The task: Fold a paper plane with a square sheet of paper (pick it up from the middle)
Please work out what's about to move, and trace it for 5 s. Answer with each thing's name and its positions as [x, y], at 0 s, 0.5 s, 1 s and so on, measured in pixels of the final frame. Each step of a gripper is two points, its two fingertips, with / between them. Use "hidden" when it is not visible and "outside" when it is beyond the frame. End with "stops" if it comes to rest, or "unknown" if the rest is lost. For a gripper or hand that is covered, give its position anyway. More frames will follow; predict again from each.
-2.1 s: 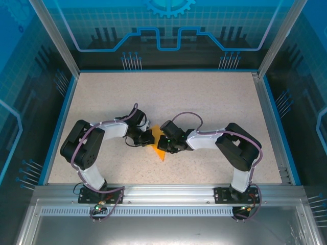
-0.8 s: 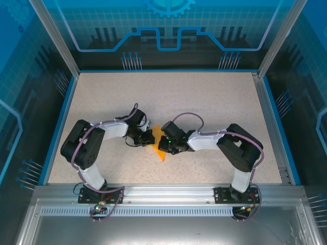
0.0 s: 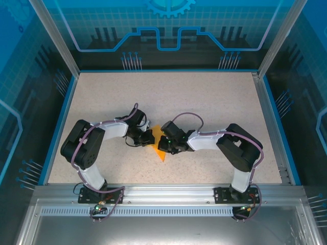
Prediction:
robot's right gripper: [160, 147]/[160, 147] [160, 147]/[160, 147] [160, 148]/[160, 148] [160, 148]/[160, 148] [160, 148]/[160, 148] [161, 148]/[162, 148] [162, 148]/[163, 149] [162, 151]/[163, 151] [161, 153]/[162, 153] [160, 155]/[161, 155] [158, 157]/[159, 157]

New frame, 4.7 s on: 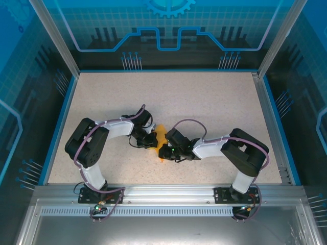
robot's right gripper: [160, 155]/[161, 155] [158, 158]/[159, 158] [155, 160]/[156, 160] [155, 161]/[156, 161] [155, 166]/[156, 166] [163, 166]/[164, 166] [168, 142]/[168, 143] [165, 141]/[166, 141] [168, 142]/[169, 143] [170, 141]/[170, 141] [163, 146]/[163, 146]

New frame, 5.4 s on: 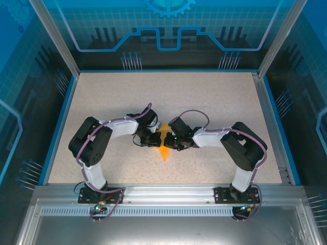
robot's right gripper: [166, 144]/[166, 144] [173, 139]/[173, 139] [179, 135]/[179, 135] [175, 134]/[176, 135] [171, 135]/[175, 136] [167, 138]/[171, 139] [169, 142]/[169, 142] [170, 142]/[170, 142] [169, 142]/[170, 142] [165, 144]/[168, 145] [167, 146]/[168, 146]

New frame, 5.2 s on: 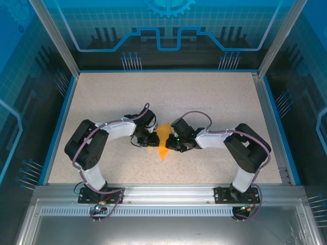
robot's left gripper: [154, 146]/[157, 146] [154, 147]/[156, 147] [155, 146]/[157, 146] [160, 143]/[161, 143] [160, 147]/[161, 147] stops

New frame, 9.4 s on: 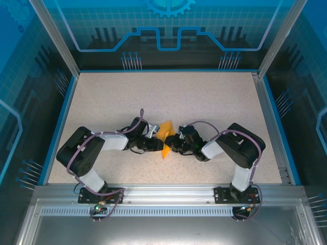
robot's left gripper: [161, 149]/[164, 148] [162, 149]/[164, 149] [163, 150]/[163, 150] [162, 150]/[162, 150] [160, 150]/[160, 150] [160, 150]/[160, 150] [160, 150]/[160, 150] [159, 150]/[161, 150] [156, 150]/[160, 150] [158, 143]/[161, 143] [161, 142]/[164, 142]
robot's right gripper: [164, 142]/[165, 144] [164, 142]/[165, 144] [165, 141]/[168, 143] [169, 127]/[172, 129] [167, 129]/[170, 130] [164, 132]/[166, 132] [161, 133]/[163, 134] [161, 134]/[162, 135] stops

